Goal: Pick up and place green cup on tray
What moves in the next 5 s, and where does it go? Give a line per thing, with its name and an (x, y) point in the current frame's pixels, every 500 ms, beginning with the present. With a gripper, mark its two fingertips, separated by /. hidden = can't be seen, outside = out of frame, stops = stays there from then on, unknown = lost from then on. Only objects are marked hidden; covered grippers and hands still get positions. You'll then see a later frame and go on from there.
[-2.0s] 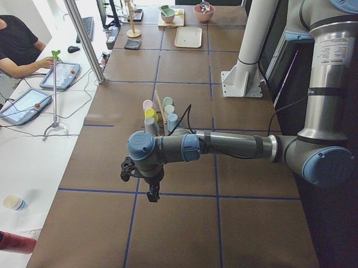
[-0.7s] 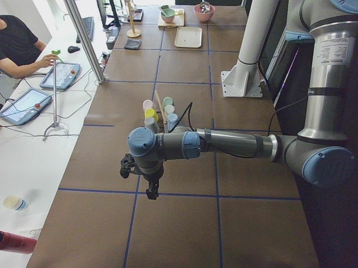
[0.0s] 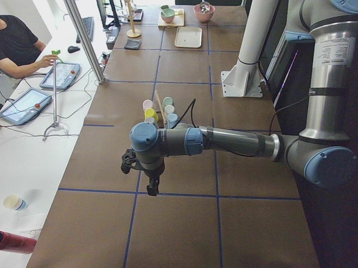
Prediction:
cream rectangular tray: (189, 37) (189, 37) (189, 37) (189, 37) (189, 37) (189, 37) (189, 37) (188, 38) (187, 38) (180, 34) (174, 34)
robot's left gripper: (157, 192)/(161, 172) (156, 190)/(161, 170) (156, 188)/(161, 168) (156, 187)/(161, 167) (155, 186)/(161, 166) (155, 185)/(160, 165) stops
robot's right gripper: (176, 4)/outside (184, 10)/(186, 7) (186, 20)/(188, 17) (188, 25)/(189, 21) (189, 28)/(190, 24) (190, 31)/(191, 26) (190, 31)/(191, 27) (191, 30)/(191, 29) (190, 29)/(190, 29) (186, 23)/(186, 23) (176, 22)/(176, 22)

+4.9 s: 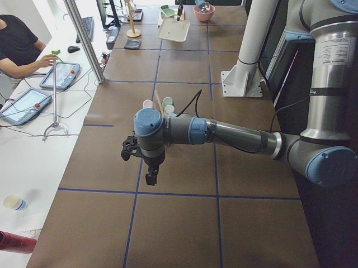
cream rectangular tray: (174, 30) (175, 49) (176, 67) (179, 75) (181, 79) (181, 82) stops
robot's left gripper: (154, 182)/(160, 163) (156, 183)/(161, 164) (157, 185)/(162, 165) (157, 186)/(162, 166) (157, 186)/(162, 166) (157, 186)/(162, 166) (151, 174)/(158, 155) (149, 143)/(160, 128) (160, 110)/(174, 103) (166, 99)/(181, 96) (168, 88)/(183, 92)
robot's right gripper: (179, 21)/(179, 21) (172, 32)/(172, 32) (177, 56)/(178, 56) (182, 66)/(182, 66) (183, 66)/(183, 66) (184, 66)/(184, 65) (181, 57)/(182, 54) (175, 48)/(177, 43) (173, 39)/(173, 34) (171, 30)/(171, 26) (171, 27)/(170, 23)

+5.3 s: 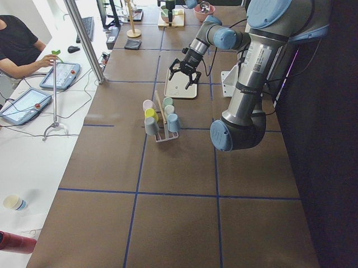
robot's left gripper: (170, 81)/(185, 90) (173, 77)/(184, 89) (174, 84)/(183, 95) (173, 89)/(182, 99) (170, 94)/(178, 104) (166, 98)/(174, 108) (164, 100)/(172, 110) (164, 101)/(171, 110) (163, 102)/(169, 109) stops

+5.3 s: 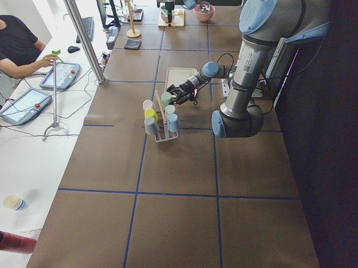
light green cup: (167, 99) (167, 97) (169, 91) (171, 83) (174, 74) (176, 67) (177, 60) (178, 54) (176, 61) (177, 68) (177, 74)
robot's left gripper: (163, 99)/(169, 106) (164, 97)/(170, 104) (164, 94)/(171, 100) (164, 83)/(171, 91) (168, 70)/(175, 79) (173, 63)/(181, 70) (175, 52)/(182, 55) (173, 55)/(180, 53) (173, 64)/(180, 60) (173, 74)/(179, 70) (175, 77)/(180, 73)

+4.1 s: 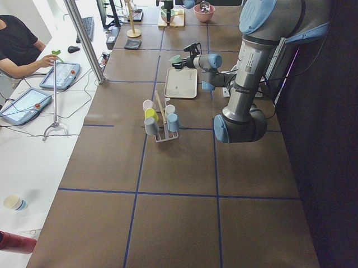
light green cup: (176, 63) (177, 69) (177, 74) (177, 76) (178, 77) stops
robot's left gripper: (173, 66)/(179, 62) (173, 75)/(179, 71) (175, 77)/(180, 73) (174, 78)/(180, 74) (174, 78)/(180, 75) (174, 78)/(181, 73) (174, 78)/(182, 73) (174, 73)/(181, 68) (172, 63)/(180, 58) (167, 56)/(176, 51) (157, 57)/(166, 52)
robot's right gripper: (169, 26)/(169, 22) (169, 26)/(169, 22) (169, 26)/(169, 21) (168, 23)/(168, 19) (166, 16)/(166, 12) (166, 14)/(166, 10) (166, 14)/(166, 10) (166, 13)/(166, 10) (167, 11)/(167, 7) (173, 9)/(172, 5) (174, 8)/(174, 4)

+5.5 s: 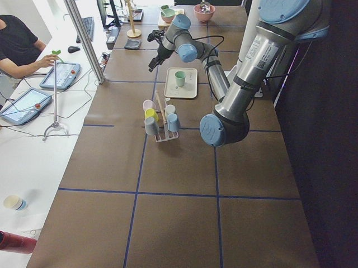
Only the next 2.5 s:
robot's left gripper: (150, 72)/(159, 65) (142, 94)/(152, 85) (136, 126)/(144, 113) (143, 177)/(150, 158) (148, 194)/(153, 174) (145, 196)/(151, 176)

